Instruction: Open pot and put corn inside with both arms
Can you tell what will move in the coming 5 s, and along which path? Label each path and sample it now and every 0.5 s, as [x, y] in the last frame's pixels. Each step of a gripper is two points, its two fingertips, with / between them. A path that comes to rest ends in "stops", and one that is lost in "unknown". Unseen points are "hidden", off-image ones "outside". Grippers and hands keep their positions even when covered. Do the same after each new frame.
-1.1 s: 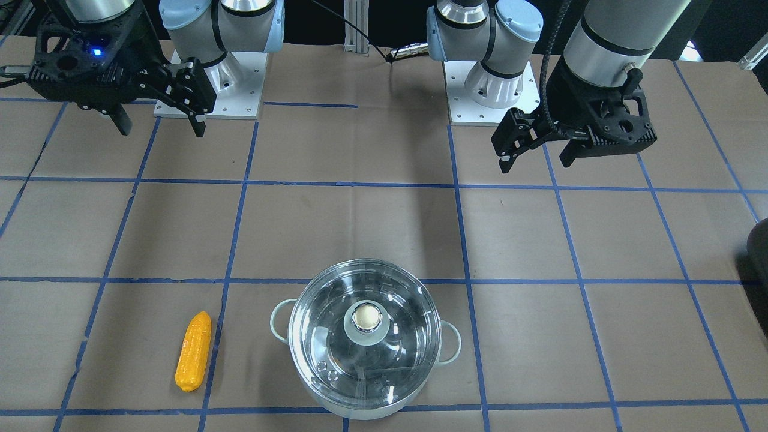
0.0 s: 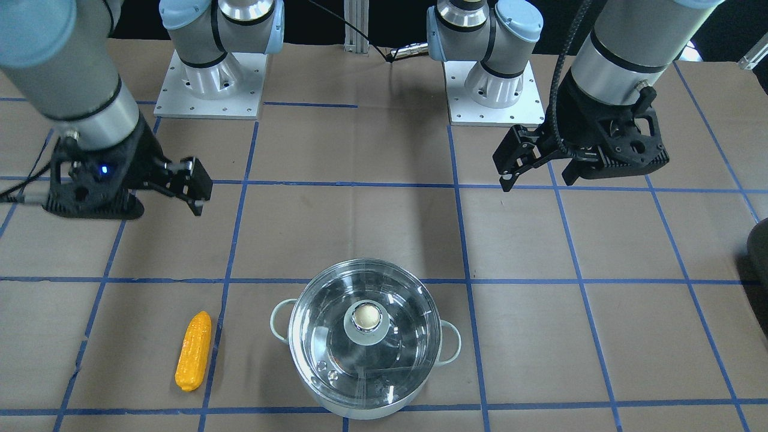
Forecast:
yellow corn cob: [193, 352] [193, 352] [193, 352] [193, 352] [190, 333] [187, 313] [274, 326] [364, 341] stops
glass pot lid: [366, 330] [366, 330] [366, 330] [366, 330] [374, 321] [382, 311] [464, 318] [548, 326] [542, 340] stops
robot's left gripper: [559, 184]/[502, 189] [474, 264]/[414, 269] [410, 312]/[353, 321] [395, 321]/[341, 330] [383, 324]/[351, 329] [400, 308]/[369, 313] [532, 306]/[503, 309] [566, 323]/[541, 324] [567, 337]/[543, 338] [562, 337]/[539, 338] [577, 305]/[530, 308]
robot's right gripper: [199, 214]/[138, 213] [222, 325]/[171, 326] [222, 352]/[177, 355] [214, 357]/[177, 360] [197, 350]/[176, 351] [200, 318]/[177, 318] [322, 334]/[299, 334] [377, 342]/[355, 343] [376, 345]/[355, 345] [377, 303]/[319, 304] [288, 169]/[221, 164]

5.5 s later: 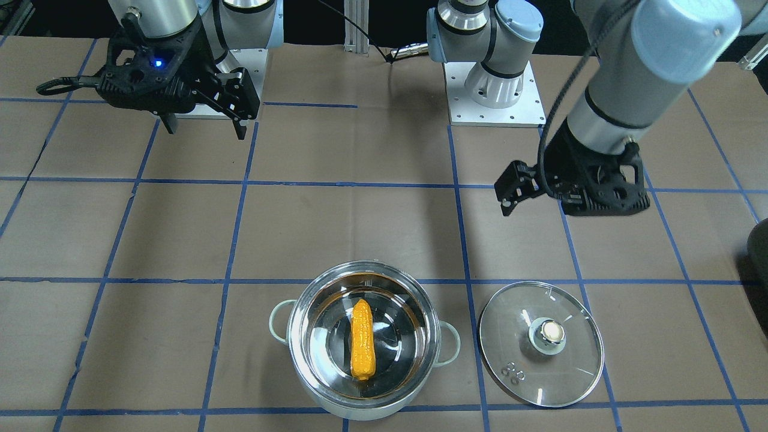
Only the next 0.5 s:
robot's left gripper: [560, 215]/[506, 216] [555, 173]/[499, 173]
robot's right gripper: [242, 135]/[179, 130] [235, 120]/[168, 123]

